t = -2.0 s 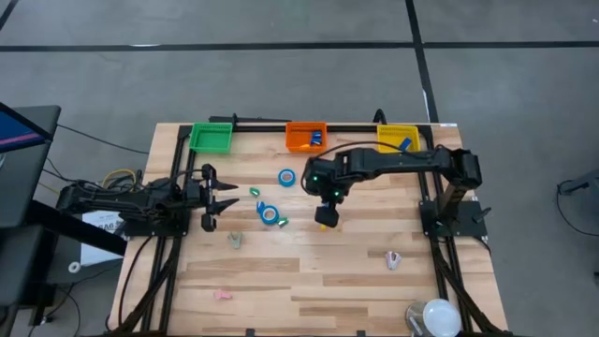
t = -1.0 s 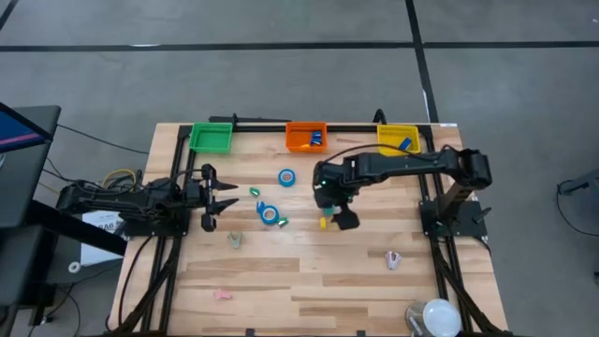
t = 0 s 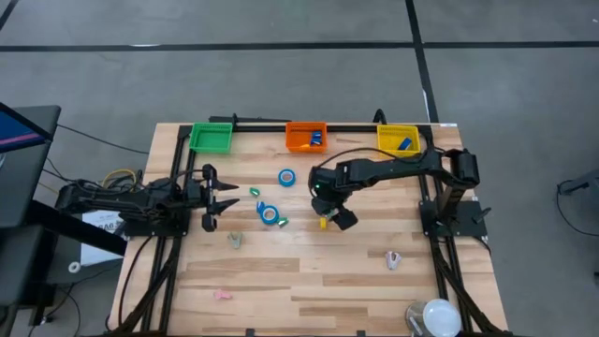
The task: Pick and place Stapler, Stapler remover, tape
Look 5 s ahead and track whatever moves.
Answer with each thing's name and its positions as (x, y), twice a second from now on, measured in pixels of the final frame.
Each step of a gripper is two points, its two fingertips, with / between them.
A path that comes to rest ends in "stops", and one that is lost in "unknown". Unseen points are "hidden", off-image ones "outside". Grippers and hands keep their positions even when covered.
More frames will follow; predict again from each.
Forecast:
green mini stapler: (328, 212) hidden hidden hidden hidden hidden hidden (316, 185) (316, 149) (313, 131) (310, 130)
robot's right gripper: (329, 220)/(319, 204) (339, 220)/(329, 206) (337, 219)/(327, 206) (339, 221)/(330, 208) (339, 222)/(329, 209) (336, 218)/(332, 212) (335, 217)/(333, 214) (322, 194)/(321, 190) (315, 148)/(315, 144) (318, 123)/(318, 119) (309, 123)/(309, 119)

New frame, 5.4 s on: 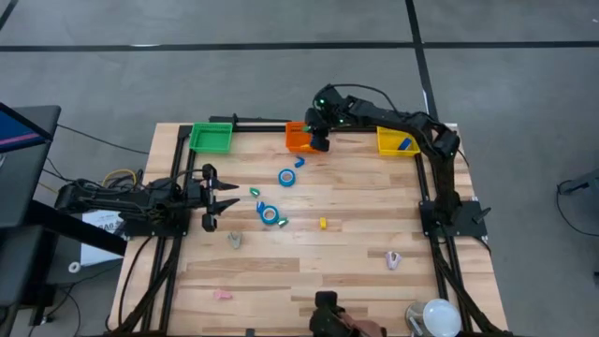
green mini stapler: (307, 129) (306, 138) (296, 137) stops
robot's right gripper: (308, 132)/(308, 128) (308, 134)/(309, 126) (307, 138)/(309, 124) (311, 160)/(311, 145) (312, 182)/(309, 166) (310, 199)/(306, 183) (315, 222)/(311, 206) (320, 229)/(318, 213) (318, 227)/(316, 206) (322, 231)/(319, 209) (322, 230)/(320, 210)

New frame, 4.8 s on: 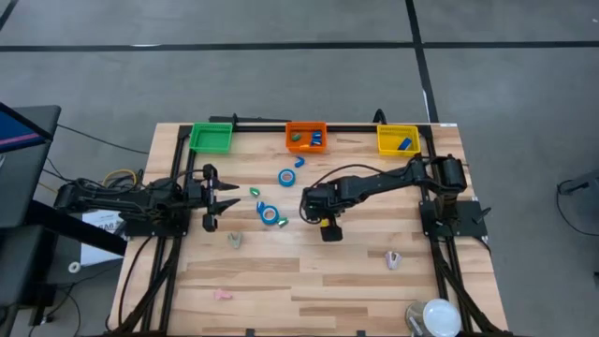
yellow mini stapler: (323, 223) (325, 223) (325, 224) (325, 224) (325, 223) (325, 223) (324, 222) (321, 218) (316, 210) (301, 184) (302, 154)
robot's right gripper: (323, 230)/(321, 209) (324, 235)/(321, 214) (325, 233)/(321, 216) (324, 234)/(321, 219) (325, 233)/(321, 218) (325, 231)/(322, 216) (325, 229)/(322, 218) (325, 229)/(322, 219) (318, 217)/(316, 208) (301, 189)/(301, 180) (302, 160)/(303, 151)

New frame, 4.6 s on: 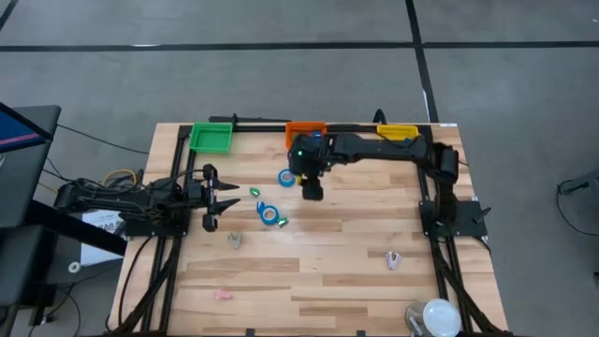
yellow mini stapler: (299, 179) (303, 148) (303, 140) (303, 133) (303, 125) (301, 131) (299, 137) (298, 141) stops
robot's right gripper: (300, 184)/(300, 174) (305, 154)/(306, 145) (315, 135)/(317, 127) (312, 125)/(315, 117) (304, 130)/(307, 123) (303, 136)/(306, 129) (302, 138)/(307, 128) (301, 134)/(306, 122) (298, 142)/(301, 128) (306, 156)/(308, 141) (326, 184)/(325, 167)

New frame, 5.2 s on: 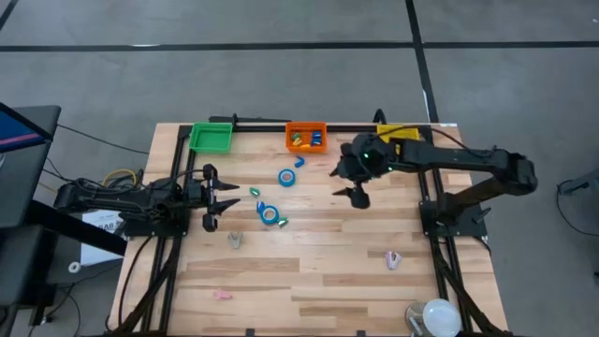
robot's right gripper: (333, 194)/(331, 177) (351, 222)/(340, 206) (381, 243)/(364, 233) (393, 245)/(376, 242) (403, 249)/(386, 248) (397, 255)/(380, 255) (394, 255)/(383, 255) (389, 254)/(385, 253) stops

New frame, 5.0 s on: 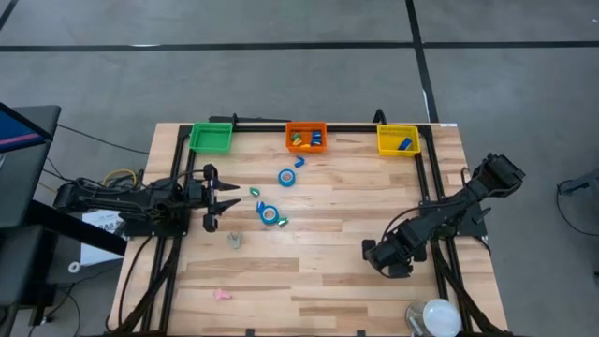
purple staple remover: hidden hidden (358, 251) (342, 225) (326, 183) (322, 148) (321, 148) (321, 141) (328, 127) stops
robot's left gripper: (240, 188)/(240, 199) (240, 188)/(240, 199) (240, 188)/(240, 199) (240, 188)/(240, 199) (240, 188)/(240, 199) (240, 188)/(240, 199) (238, 186)/(238, 196) (226, 176)/(223, 186) (224, 170)/(223, 179) (242, 156)/(243, 166) (253, 145)/(256, 159)
robot's right gripper: (389, 257)/(386, 257) (387, 257)/(387, 257) (370, 254)/(370, 254) (340, 219)/(340, 219) (330, 176)/(330, 176) (328, 145)/(328, 145) (328, 143)/(328, 143) (328, 138)/(328, 138) (335, 124)/(335, 124) stops

